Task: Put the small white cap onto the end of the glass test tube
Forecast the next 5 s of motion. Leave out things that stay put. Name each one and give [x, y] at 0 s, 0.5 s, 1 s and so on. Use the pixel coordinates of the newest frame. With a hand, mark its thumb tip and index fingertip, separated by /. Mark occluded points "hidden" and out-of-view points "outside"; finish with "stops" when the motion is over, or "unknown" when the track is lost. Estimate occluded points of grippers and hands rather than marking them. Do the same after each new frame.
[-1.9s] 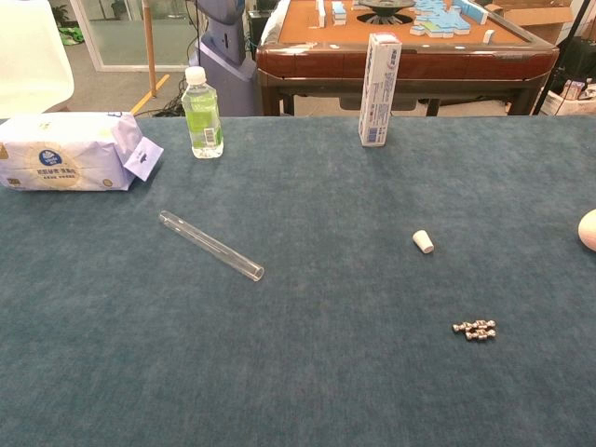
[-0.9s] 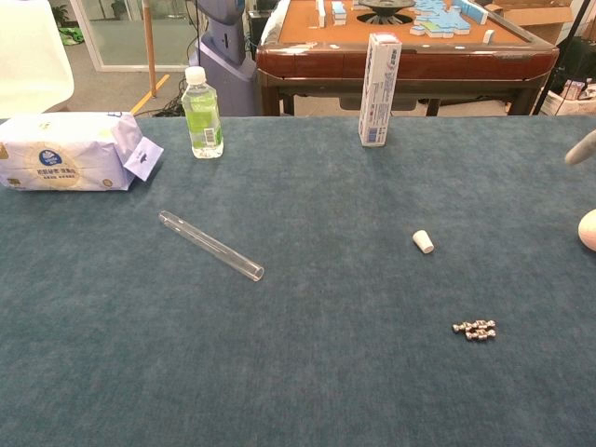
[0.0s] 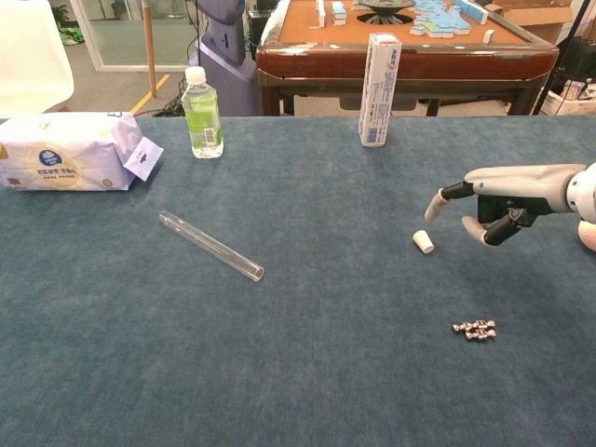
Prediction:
small white cap: [424, 241] [424, 241] [425, 243] [436, 249] stops
left robot hand: outside outside outside outside outside [99, 222]/[148, 180] [148, 233]/[197, 199] [176, 250]/[213, 225] [204, 260]/[231, 240] [210, 263]/[233, 246] [211, 260]/[228, 245]
right robot hand: [464, 219]/[428, 219] [448, 226]/[415, 228] [449, 237]/[414, 236] [474, 237]/[434, 235] [516, 157]/[468, 143] [582, 91]/[538, 65] [594, 84]/[562, 53] [594, 95]/[566, 63] [594, 101]/[583, 63] [594, 104]/[588, 67] [594, 108]/[590, 70]

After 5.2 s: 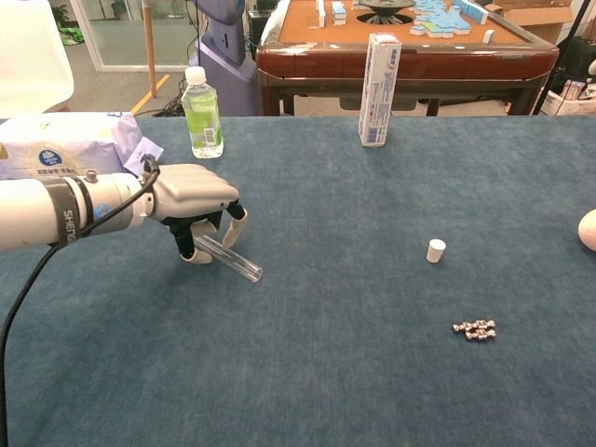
small white cap: [436, 250] [436, 250] [436, 250] [436, 250] [436, 250] [436, 250] [436, 250] [436, 251] [437, 251] [435, 242] [396, 184]
glass test tube: [211, 247] [204, 237] [170, 216] [123, 202] [101, 211] [103, 217] [104, 218] [103, 216] [102, 215] [106, 208] [118, 181]
left robot hand: [211, 259]/[226, 245] [208, 249]/[218, 233] [174, 227]/[182, 207] [128, 214]/[135, 191] [107, 223]/[115, 200] [109, 228]/[116, 205] [111, 229]/[117, 206] [110, 228]/[116, 204] [110, 226]/[116, 202] [113, 219]/[118, 195] [124, 191]/[128, 168]
right robot hand: [594, 110]/[590, 71] [594, 125]/[582, 88] [564, 162]/[544, 137] [496, 207]/[489, 196] [447, 244]/[441, 228] [441, 250]/[437, 235] [438, 254]/[435, 240] [437, 255]/[435, 241] [434, 255]/[435, 242] [432, 245]/[435, 232] [395, 186]/[399, 174]

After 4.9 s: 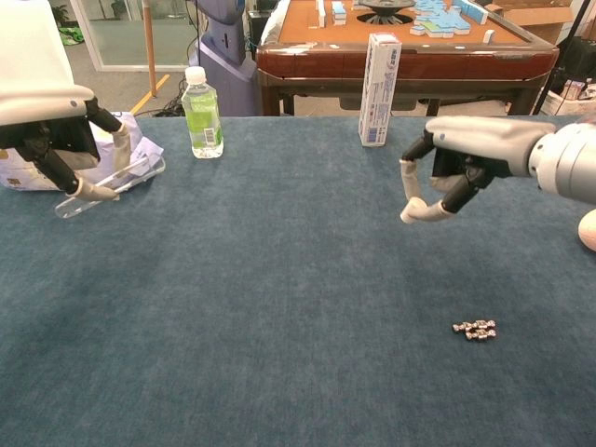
small white cap: [413, 210] [332, 77] [273, 79] [268, 85] [260, 101] [251, 113] [255, 123] [248, 144] [228, 193] [228, 236] [236, 253]
glass test tube: [111, 186] [144, 158] [175, 155] [196, 166] [202, 171] [201, 174] [193, 175] [179, 178] [159, 201] [161, 228] [171, 241]
left robot hand: [117, 197]/[122, 173] [150, 168]/[154, 148] [179, 162]/[184, 144] [200, 173]/[203, 156] [207, 178]/[210, 159] [207, 180]/[210, 162] [204, 180]/[207, 161] [191, 187]/[196, 167] [170, 211]/[177, 189] [172, 238]/[182, 218] [179, 249]/[197, 224]
right robot hand: [411, 213]/[414, 201] [332, 77]/[336, 63] [270, 80]/[277, 63] [264, 86]/[273, 69] [254, 102]/[264, 85] [243, 115]/[254, 98] [241, 121]/[249, 105] [264, 95]/[248, 82] [341, 48]/[315, 26] [413, 39]/[383, 16] [448, 44]/[419, 22]

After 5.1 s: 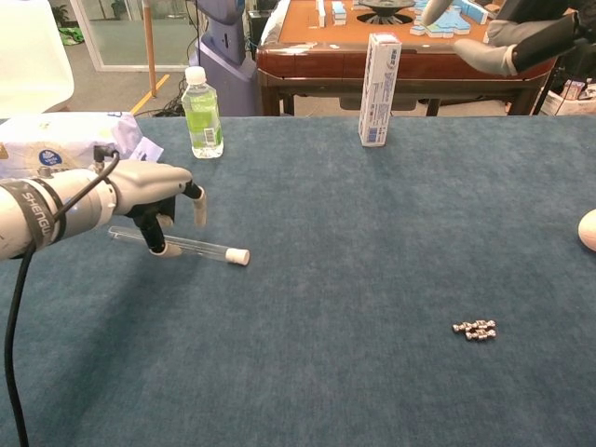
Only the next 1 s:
left robot hand: [181, 251]/[200, 225] [114, 184]/[142, 146] outside
right robot hand: [455, 46]/[426, 23] [568, 106]/[537, 88] outside

